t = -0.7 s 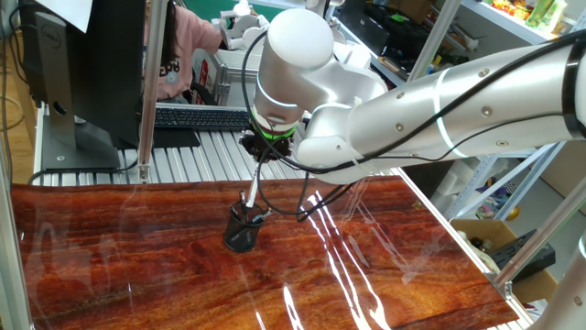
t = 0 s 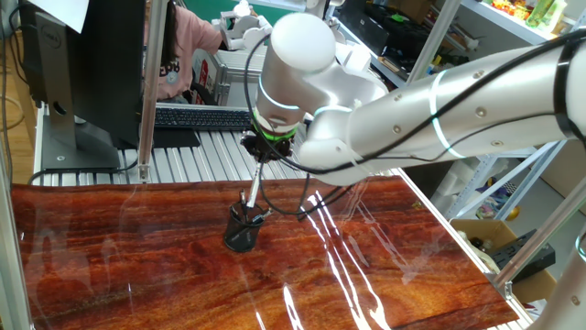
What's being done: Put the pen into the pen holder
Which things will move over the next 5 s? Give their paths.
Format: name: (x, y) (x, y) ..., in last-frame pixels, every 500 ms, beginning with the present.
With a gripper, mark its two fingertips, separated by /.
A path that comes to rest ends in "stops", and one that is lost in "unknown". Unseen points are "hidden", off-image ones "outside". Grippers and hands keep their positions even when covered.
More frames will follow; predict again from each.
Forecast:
white marker pen with black cap: (255, 185) (253, 187) (253, 188) (253, 192) (253, 195) (253, 197) (253, 200) (252, 204) (250, 210) stops
gripper: (256, 161)/(261, 162) (255, 162)/(260, 163) (255, 165)/(260, 166) (255, 169)/(260, 170) (254, 172)/(259, 173) (254, 175)/(259, 176) (256, 178)/(260, 180) (255, 180)/(260, 182) (254, 182)/(262, 184) (255, 179)/(270, 183) (265, 176)/(273, 179)

